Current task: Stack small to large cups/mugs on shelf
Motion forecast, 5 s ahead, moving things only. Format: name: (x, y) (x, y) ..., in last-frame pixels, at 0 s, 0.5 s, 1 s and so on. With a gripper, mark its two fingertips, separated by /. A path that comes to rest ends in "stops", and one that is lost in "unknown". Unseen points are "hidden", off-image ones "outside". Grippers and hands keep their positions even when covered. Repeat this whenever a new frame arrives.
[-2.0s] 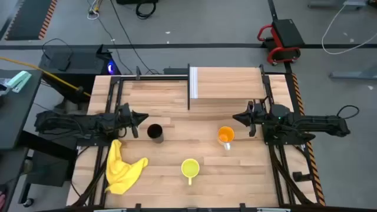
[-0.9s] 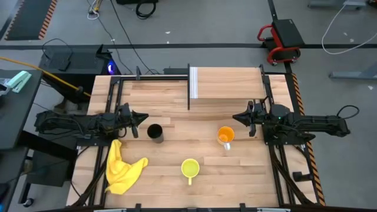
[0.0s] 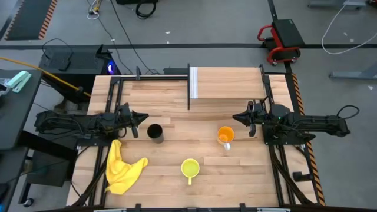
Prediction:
robot's left gripper: (148, 115)/(148, 115) (148, 114)/(148, 114) (147, 110)/(147, 110) (144, 106)/(144, 106) (138, 105)/(137, 106) (138, 106)/(138, 107) (139, 107)/(138, 107) (143, 110)/(142, 110) (143, 120)/(143, 121) (140, 126)/(139, 127) (139, 130)/(137, 130)
robot's right gripper: (232, 116)/(232, 116) (232, 116)/(232, 116) (233, 113)/(233, 112) (258, 98)/(257, 98) (264, 110)/(262, 109) (241, 133)/(241, 133) (241, 153)/(241, 152) (235, 153)/(235, 153) (222, 144)/(223, 144) (209, 146)/(209, 146) (193, 153)/(193, 153)

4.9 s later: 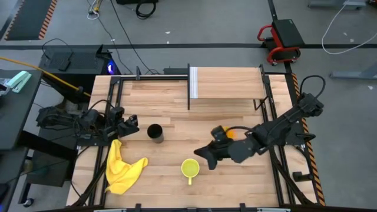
yellow-green mug: (190, 169) (190, 169) (190, 169) (190, 169) (190, 169) (190, 169) (191, 169) (190, 172) (192, 169) (199, 146) (214, 117)
robot's left gripper: (139, 129)/(137, 130) (141, 131)/(139, 132) (142, 132)/(140, 132) (144, 133)/(143, 134) (145, 134)/(144, 134) stops
robot's right gripper: (194, 152)/(194, 152) (195, 163)/(195, 162) (193, 158)/(196, 155) (197, 162)/(201, 159) (197, 168)/(200, 166) (196, 166)/(200, 165) (196, 164)/(198, 163) (197, 166)/(197, 166) (201, 165)/(201, 165) (207, 138)/(207, 138) (213, 98)/(214, 98)

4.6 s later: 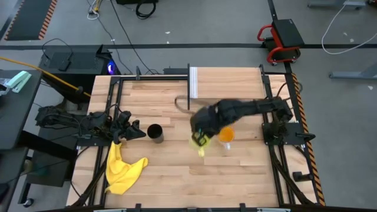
yellow-green mug: (200, 141) (218, 111) (235, 81) (243, 78) (249, 82) stops
robot's left gripper: (146, 135)/(145, 135) (146, 134)/(146, 135) (147, 130)/(147, 131) (148, 129)/(147, 129) (148, 128)/(148, 128) (148, 127)/(148, 127) (148, 127)/(148, 127) (148, 127)/(148, 128) (148, 127)/(148, 127) (142, 112)/(142, 113) (154, 108)/(154, 108)
robot's right gripper: (207, 131)/(207, 131) (217, 89)/(217, 89) (242, 67)/(243, 67) (258, 82)/(258, 82) (257, 78)/(257, 78) (257, 78)/(257, 78) (257, 78)/(257, 78) (256, 78)/(259, 78) (257, 73)/(260, 72) (260, 80)/(262, 80) (242, 96)/(242, 96)

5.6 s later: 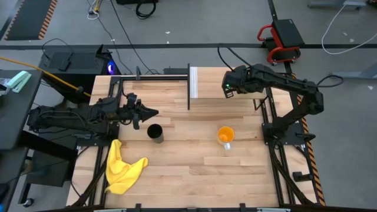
robot's left gripper: (158, 111)/(158, 112) (158, 112)/(158, 112) (158, 113)/(158, 113) (158, 113)/(158, 113) (158, 113)/(158, 113) (158, 114)/(158, 114) (157, 119)/(157, 120) stops
robot's right gripper: (240, 86)/(240, 86) (239, 87)/(239, 87) (241, 89)/(241, 89) (246, 91)/(246, 91) (243, 97)/(243, 97) (240, 117)/(240, 117) (242, 133)/(243, 133) (234, 132)/(237, 131) (233, 126)/(235, 125) (231, 135)/(233, 134) (231, 131)/(234, 130)

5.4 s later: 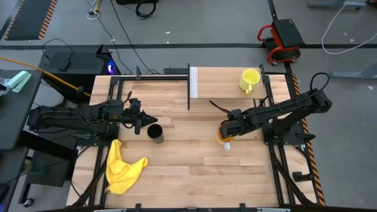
orange mug with white handle: (226, 136) (226, 136) (226, 136) (226, 135) (226, 135) (227, 112) (234, 88) (227, 82) (220, 65) (223, 70) (226, 75)
robot's right gripper: (231, 131)/(234, 130) (231, 134)/(234, 133) (231, 135)/(234, 134) (231, 135)/(232, 135) (233, 131)/(234, 131) (237, 106)/(237, 106) (242, 83)/(242, 83) (235, 77)/(235, 77) (229, 61)/(230, 62) (231, 67)/(232, 67) (238, 76)/(238, 76)

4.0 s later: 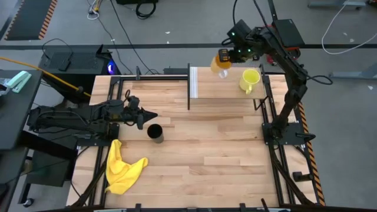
orange mug with white handle: (220, 65) (223, 70) (226, 75) (229, 80) stops
robot's right gripper: (229, 61)/(230, 62) (231, 67)/(232, 67) (238, 76)/(238, 76) (236, 77)/(237, 77) (236, 78)/(237, 78) (237, 80)/(237, 80) (235, 78)/(235, 78) (235, 78)/(235, 78) (234, 78)/(235, 78) (234, 78)/(236, 78) (232, 75)/(236, 75)

